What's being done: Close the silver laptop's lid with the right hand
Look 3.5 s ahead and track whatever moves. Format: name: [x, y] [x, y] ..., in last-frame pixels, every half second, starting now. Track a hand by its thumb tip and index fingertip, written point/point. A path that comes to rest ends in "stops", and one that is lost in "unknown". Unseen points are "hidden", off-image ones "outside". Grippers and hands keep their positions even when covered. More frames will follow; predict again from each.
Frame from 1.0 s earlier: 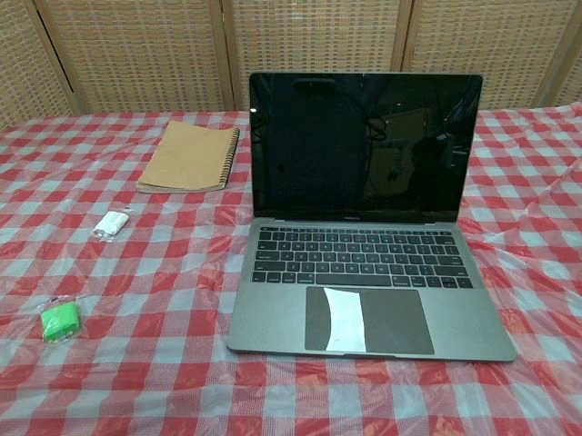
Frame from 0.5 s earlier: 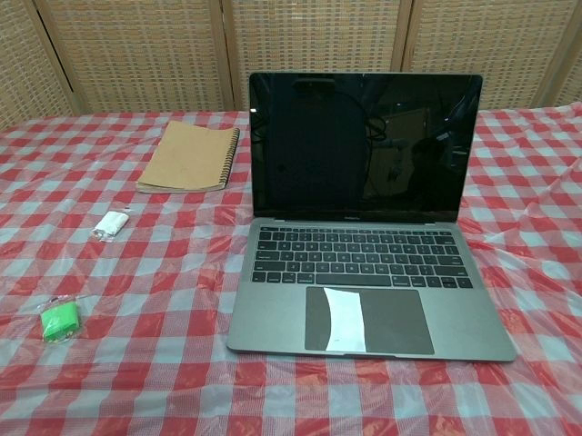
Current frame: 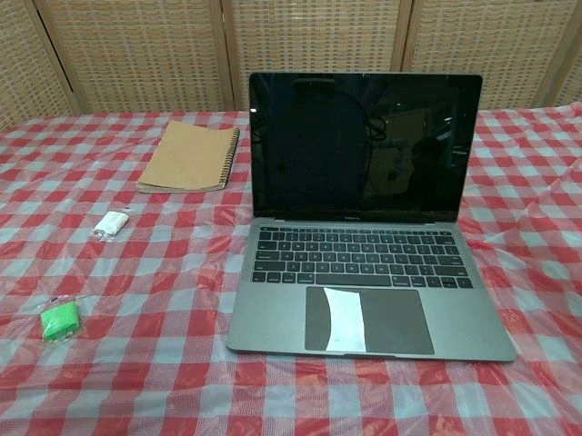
silver laptop: [366, 218] [366, 218] [367, 218] [366, 223] [365, 247] [366, 292] stops
five-fingered robot hand: outside [441, 54]/[406, 68] [434, 59]/[405, 71] [430, 68]/[402, 82] [437, 109]/[403, 131] [447, 186]/[410, 225] [451, 244]/[419, 276] [458, 267]/[428, 297]

